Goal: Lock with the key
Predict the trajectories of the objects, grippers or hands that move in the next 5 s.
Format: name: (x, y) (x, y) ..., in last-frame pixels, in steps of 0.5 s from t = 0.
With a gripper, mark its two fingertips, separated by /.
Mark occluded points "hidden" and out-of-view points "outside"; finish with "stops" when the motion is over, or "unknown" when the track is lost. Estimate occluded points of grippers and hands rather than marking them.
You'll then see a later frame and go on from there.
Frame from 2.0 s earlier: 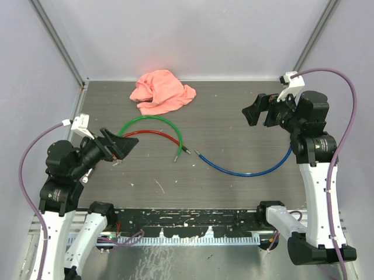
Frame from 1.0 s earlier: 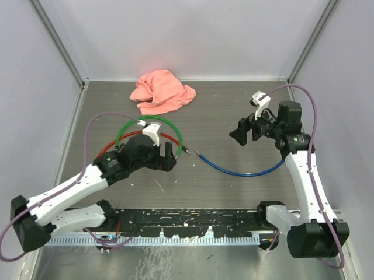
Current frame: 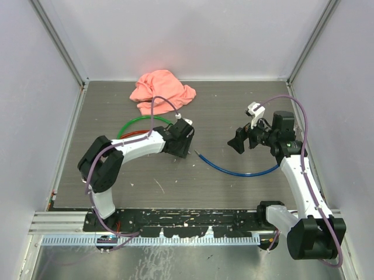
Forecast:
green cable lock: (148, 135) (158, 138) (168, 140) (177, 142) (180, 144) (184, 142) (186, 140) (188, 138) (189, 137) (188, 135) (185, 132)
robot's left gripper: (174, 152)/(184, 155) (179, 155)/(180, 155) (181, 147)/(182, 148) (188, 155)/(189, 156) (191, 159)/(191, 159) (184, 151)/(189, 154) (163, 149)/(173, 148) (183, 128)/(192, 123) (189, 118)/(197, 113) (197, 112)/(198, 111) (189, 106)/(190, 105)
robot's right gripper: (229, 142)/(242, 131) (228, 143)/(241, 131) (224, 154)/(226, 132) (206, 152)/(200, 131) (195, 153)/(191, 143) (196, 149)/(195, 146) (201, 131)/(201, 128) (197, 127)/(198, 124) (195, 126)/(196, 124) (192, 129)/(193, 127) (195, 137)/(195, 135)

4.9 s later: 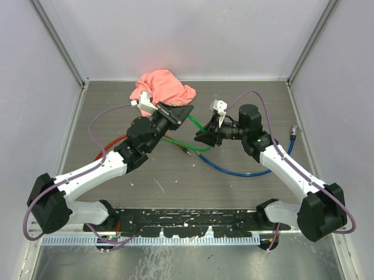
green cable lock: (185, 132) (185, 133) (185, 135) (174, 142) (167, 149) (168, 153) (167, 154) (165, 156) (164, 158) (164, 158) (175, 148)
small metal keys on ring: hidden hidden hidden (149, 121) (154, 118) (157, 117) (154, 118) (153, 119) (149, 121) (148, 121) (163, 103)
robot's left gripper: (190, 106)/(191, 106) (189, 116)/(195, 110) (192, 115)/(193, 114) (177, 126)/(177, 126) (172, 151)/(173, 151) (171, 159)/(172, 160) (171, 164)/(172, 164) (168, 167)/(168, 168) (168, 168)/(168, 169) (168, 168)/(169, 169) (172, 166)/(173, 167)
robot's right gripper: (195, 138)/(196, 134) (195, 135)/(195, 133) (192, 137)/(192, 136) (200, 153)/(200, 137) (191, 147)/(195, 137) (179, 144)/(185, 136) (181, 141)/(187, 135) (175, 141)/(181, 137) (163, 144)/(168, 140) (159, 144)/(162, 142) (177, 119)/(177, 118)

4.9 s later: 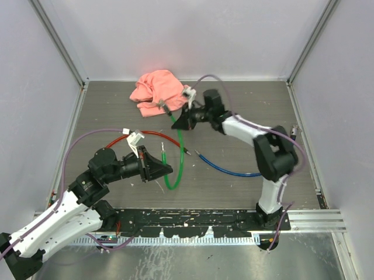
green cable lock: (173, 149) (192, 142) (196, 151) (195, 154) (195, 155) (194, 155) (192, 157) (188, 160) (186, 163) (189, 165) (190, 161)
small metal keys on ring: (160, 103) (187, 99) (187, 116) (189, 126) (190, 130) (190, 132) (188, 135) (184, 141) (183, 146) (181, 147) (185, 144)
robot's left gripper: (171, 167)/(172, 167) (186, 158)/(186, 159) (192, 161)/(192, 162) (190, 162)/(191, 163) (190, 157)/(190, 159) (188, 158)/(189, 160) (188, 159)/(188, 161) (181, 161)/(181, 163) (178, 165)/(178, 166) (183, 167)/(182, 168) (186, 164)/(185, 165)
robot's right gripper: (172, 127)/(173, 126) (194, 115)/(195, 113) (197, 129)/(197, 126) (198, 136)/(198, 133) (199, 137)/(198, 134) (198, 139)/(198, 136) (197, 141)/(196, 138) (194, 143)/(194, 141) (193, 150)/(192, 148) (196, 149)/(195, 147) (195, 150)/(193, 142)

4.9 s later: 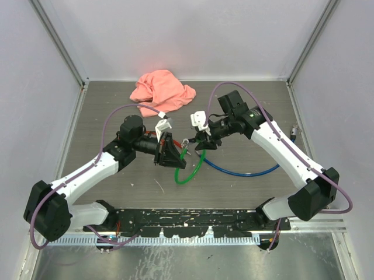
green cable lock: (190, 162) (191, 159) (190, 159) (192, 163) (189, 166) (190, 158) (178, 145) (168, 133) (166, 129) (165, 127) (164, 127)
small metal keys on ring: (185, 143) (183, 145) (184, 146) (180, 146) (184, 148) (186, 144) (179, 142) (185, 142) (190, 137) (193, 134) (193, 136)
robot's left gripper: (186, 164)/(185, 165) (185, 164)/(185, 165) (185, 164)/(184, 166) (184, 166)/(184, 167) (183, 170)/(183, 171) (188, 164)/(187, 165) (182, 155)/(183, 157) (180, 149)/(182, 151) (182, 142)/(183, 143) (184, 138)/(186, 139) (185, 137)/(187, 138)
robot's right gripper: (195, 150)/(193, 142) (196, 158)/(191, 141) (193, 151)/(190, 140) (191, 147)/(190, 143) (192, 151)/(190, 147) (195, 154)/(191, 137) (206, 148)/(204, 126) (208, 135)/(207, 111) (200, 134)/(201, 127) (196, 133)/(197, 130) (196, 129)/(196, 129)

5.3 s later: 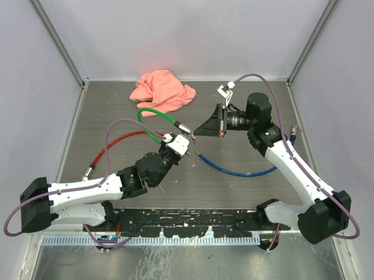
green cable lock: (163, 127) (164, 126) (168, 127) (172, 128) (177, 131) (178, 131) (179, 131) (179, 131) (177, 132) (171, 128) (174, 129)
small metal keys on ring: (193, 137) (194, 137) (196, 133) (197, 130) (201, 132) (203, 132) (203, 131) (202, 130) (198, 130) (196, 129) (197, 136)
robot's left gripper: (182, 137)/(184, 138) (180, 137)/(182, 138) (177, 142)/(179, 143) (190, 140)/(192, 141) (195, 144)/(197, 145) (197, 144)/(198, 145) (197, 144)/(199, 145) (196, 143)/(198, 144) (191, 143)/(192, 144) (188, 140)/(190, 140) (188, 144)/(190, 145)
robot's right gripper: (193, 133)/(193, 133) (193, 131)/(194, 133) (208, 124)/(211, 108) (212, 130)/(209, 118) (208, 131)/(205, 122) (207, 133)/(205, 125) (206, 132)/(205, 128) (204, 130)/(204, 128) (199, 129)/(199, 128) (197, 132)/(200, 126) (202, 130)/(206, 119)

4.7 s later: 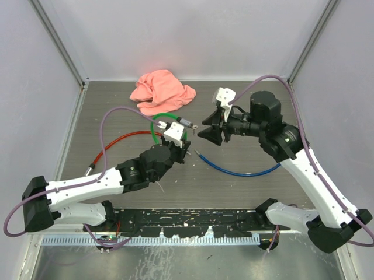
small metal keys on ring: (195, 128) (198, 139) (199, 142) (198, 143) (196, 145) (194, 143) (192, 140) (189, 135) (191, 130) (193, 127) (193, 128)
robot's left gripper: (187, 140)/(189, 141) (189, 144)/(190, 146) (187, 144)/(189, 146) (185, 143)/(187, 144) (185, 144)/(187, 146) (182, 146)/(184, 147) (183, 143)/(184, 145) (180, 141)/(182, 143) (182, 136)/(184, 137) (184, 132)/(186, 133) (184, 133)/(186, 134)
robot's right gripper: (198, 133)/(202, 123) (196, 128)/(199, 120) (191, 129)/(192, 127) (190, 131)/(192, 129) (190, 133)/(191, 130) (187, 135)/(189, 132) (187, 130)/(189, 126) (199, 129)/(201, 125) (199, 134)/(200, 134) (198, 131)/(199, 131) (197, 129)/(197, 129)

